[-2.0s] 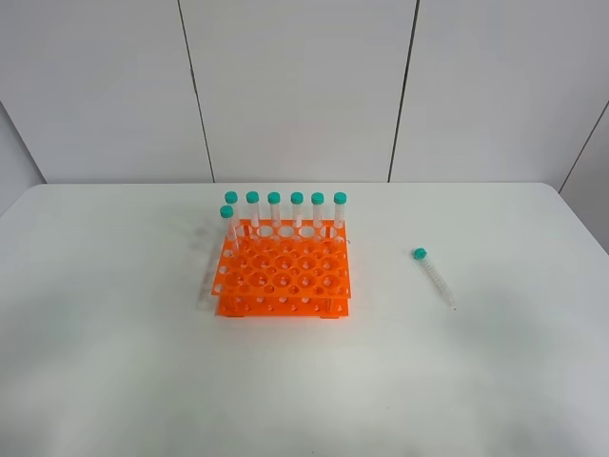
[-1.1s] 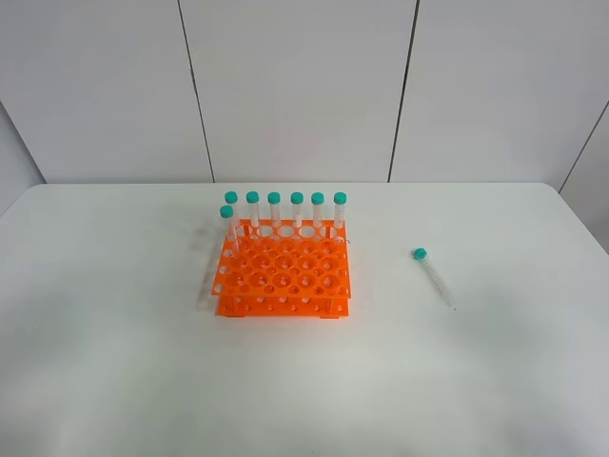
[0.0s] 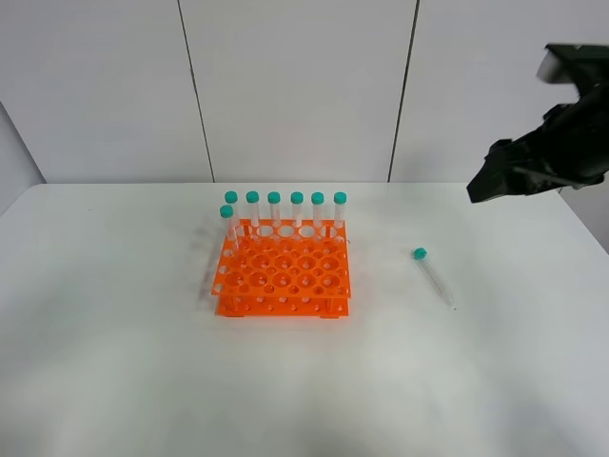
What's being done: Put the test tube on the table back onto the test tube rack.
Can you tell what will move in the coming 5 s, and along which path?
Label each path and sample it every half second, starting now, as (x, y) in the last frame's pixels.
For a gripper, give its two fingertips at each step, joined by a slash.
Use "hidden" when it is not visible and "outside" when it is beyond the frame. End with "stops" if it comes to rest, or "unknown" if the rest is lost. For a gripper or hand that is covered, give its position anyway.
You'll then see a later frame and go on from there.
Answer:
clear test tube with green cap: (434, 275) (434, 275) (434, 275) (434, 275) (434, 275) (434, 275) (429, 275) (430, 276) (424, 226) (392, 133) (309, 163)
right gripper: (469, 190)/(474, 200) (434, 241)/(440, 249) (422, 277)/(428, 286) (418, 288)/(442, 284) (419, 289)/(454, 278) (419, 292)/(455, 282) (423, 299)/(449, 293) (434, 297)/(446, 292) (429, 241)/(439, 247) (390, 137)/(393, 162) (323, 181)/(318, 199)

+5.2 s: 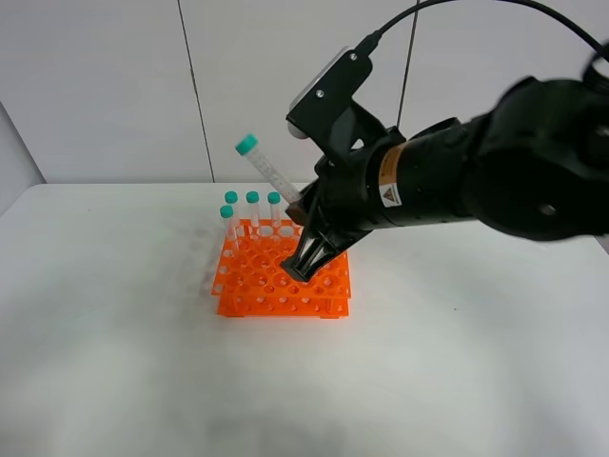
clear test tube with green cap: (275, 175) (314, 233) (365, 280) (379, 272) (384, 257) stops
left gripper: outside outside outside outside outside outside outside (212, 256)/(192, 213) (243, 247)/(227, 205) (323, 258)/(303, 211) (381, 256)/(356, 208)
right gripper: (296, 199)/(287, 213) (329, 255)/(310, 275) (375, 302)/(355, 322) (389, 295)/(366, 315) (393, 283)/(368, 302) stops

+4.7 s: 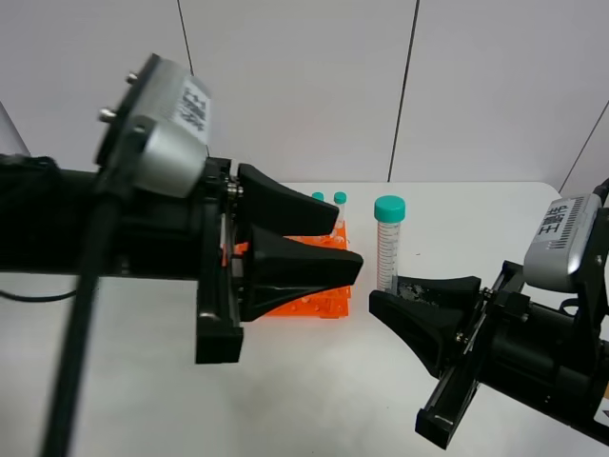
left gripper: (360, 268)/(336, 218) (393, 249)/(367, 203) (419, 231)/(396, 192) (416, 224)/(402, 199) (417, 226)/(404, 200) (416, 225)/(403, 199) (413, 222)/(400, 197) (416, 225)/(403, 199) (419, 227)/(406, 201) (421, 228)/(409, 202) (423, 230)/(411, 204)
right gripper: (396, 284)/(371, 301) (396, 284)/(371, 301) (396, 284)/(371, 301) (395, 285)/(370, 303) (399, 275)/(360, 315) (402, 280)/(355, 337) (411, 308)/(362, 370) (426, 309)/(407, 340) (475, 292)/(477, 301) (575, 274)/(577, 285) outside

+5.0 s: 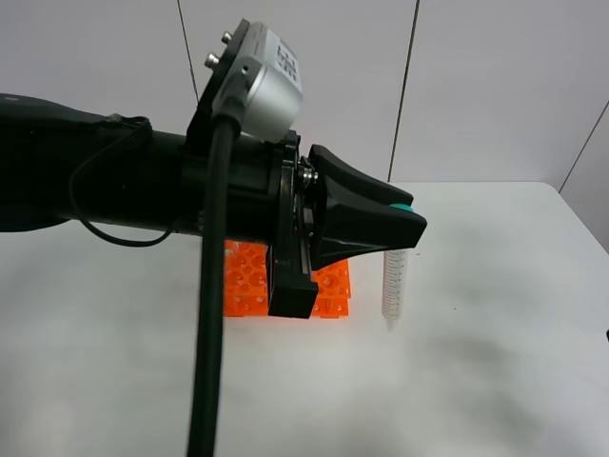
clear test tube with green cap: (395, 263) (396, 264) (396, 264) (397, 266) (399, 268) (398, 267) (396, 264) (373, 245) (322, 206) (284, 186) (261, 189)
left gripper: (423, 230)/(411, 204) (424, 231)/(412, 204) (425, 232)/(413, 204) (427, 234)/(415, 206) (429, 237)/(417, 208) (428, 236)/(416, 207) (426, 234)/(414, 205) (402, 217)/(389, 190) (350, 180)/(334, 160) (307, 158)/(290, 145) (275, 156)/(258, 150)

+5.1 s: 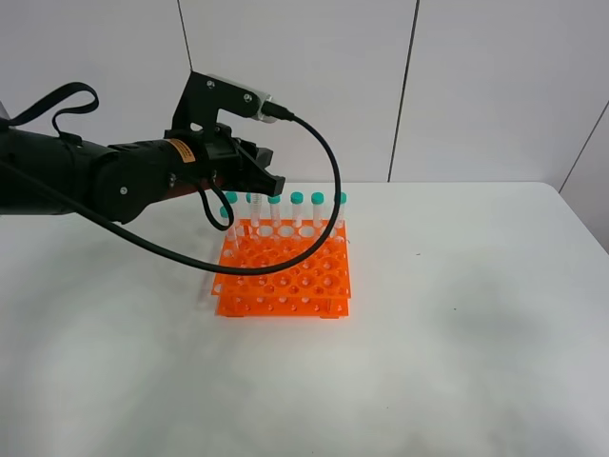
clear test tube with green cap: (257, 189) (248, 199) (254, 202) (256, 205) (257, 212) (249, 231) (247, 239) stops
left gripper: (270, 156)/(253, 150) (260, 167)/(242, 161) (264, 168)/(247, 163) (266, 171)/(249, 167) (269, 179)/(251, 175) (259, 202)/(241, 198) (255, 209)/(238, 206) (255, 209)/(238, 206) (259, 210)/(228, 205) (224, 190)/(198, 182) (189, 170)/(167, 159)

